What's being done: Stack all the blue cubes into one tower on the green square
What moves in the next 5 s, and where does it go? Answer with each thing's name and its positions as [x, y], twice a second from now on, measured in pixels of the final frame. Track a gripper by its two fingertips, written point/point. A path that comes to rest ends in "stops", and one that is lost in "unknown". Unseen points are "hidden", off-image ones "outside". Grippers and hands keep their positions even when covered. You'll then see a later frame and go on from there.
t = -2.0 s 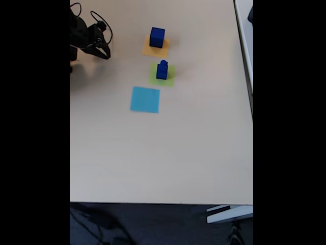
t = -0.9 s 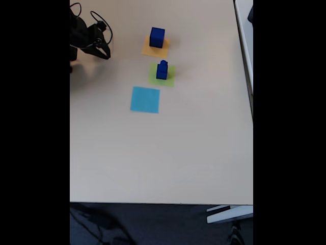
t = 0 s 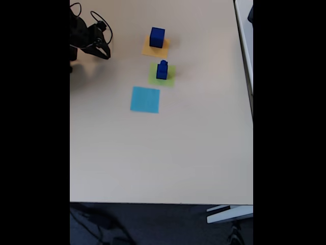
gripper: [108, 58]/[108, 58] [109, 58]/[109, 58] [121, 44]/[121, 44] [125, 21]/[125, 21] [136, 24]/[136, 24] [140, 31]/[140, 31] [135, 39]/[135, 39] [138, 41]/[138, 41] [148, 41]/[148, 42] [153, 44]/[153, 49] [159, 51]/[159, 56]

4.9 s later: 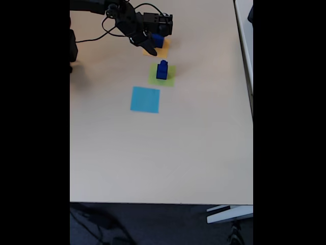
gripper: [158, 49]/[158, 55] [166, 50]/[166, 55] [167, 52]/[167, 57] [166, 55]/[166, 60] [167, 56]/[166, 61] [166, 59]/[166, 64] [168, 59]/[168, 64] [169, 60]/[169, 65] [170, 58]/[170, 64] [169, 55]/[169, 61] [168, 55]/[168, 61]

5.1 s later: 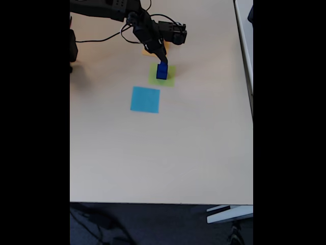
gripper: [168, 55]/[168, 61] [167, 57]/[168, 63] [166, 59]/[167, 64] [166, 59]/[166, 65] [166, 59]/[166, 65] [166, 60]/[166, 64] [166, 60]/[166, 62] [165, 60]/[166, 61] [168, 58]/[169, 59] [166, 58]/[166, 59] [163, 61]/[163, 63]

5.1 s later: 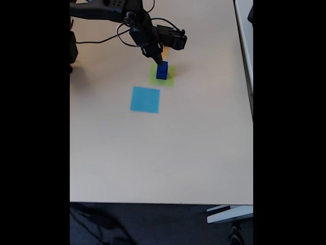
tiny blue cube: [161, 63] [156, 73] [154, 79] [150, 84] [147, 91] [146, 97] stops
gripper: [163, 62]/[163, 63] [158, 69]/[158, 71] [156, 78]/[156, 79] [153, 81]/[153, 82] [147, 91]/[147, 92] [149, 95]/[148, 96] [146, 95]/[146, 96] [147, 95]/[146, 97] [151, 94]/[150, 98] [163, 78]/[162, 82] [170, 57]/[169, 65]

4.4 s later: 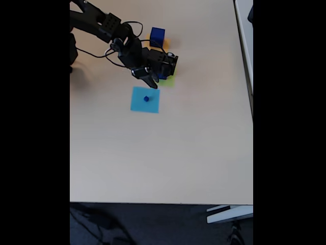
small blue cube: hidden hidden [164, 67] [164, 67] [164, 67] [164, 67] [164, 67] [164, 66] [167, 58] [168, 26] [159, 23]
gripper: [160, 82]/[159, 86] [169, 60]/[168, 67] [174, 49]/[174, 57] [172, 54]/[172, 61] [168, 58]/[168, 65] [166, 62]/[166, 69] [166, 62]/[166, 68] [165, 63]/[165, 67] [168, 54]/[169, 58] [169, 22]/[169, 26] [161, 20]/[161, 24]

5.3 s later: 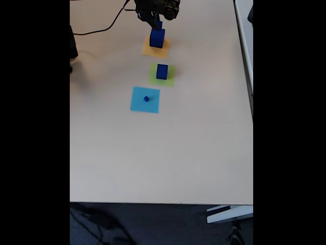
gripper: [161, 23]/[160, 27] [162, 24]/[162, 28] [161, 26]/[160, 30] [160, 27]/[160, 31] [161, 26]/[161, 31] [161, 26]/[160, 31] [161, 25]/[160, 32] [171, 21]/[172, 30] [191, 25]/[194, 32] [187, 51]/[188, 59] [182, 60]/[183, 69]

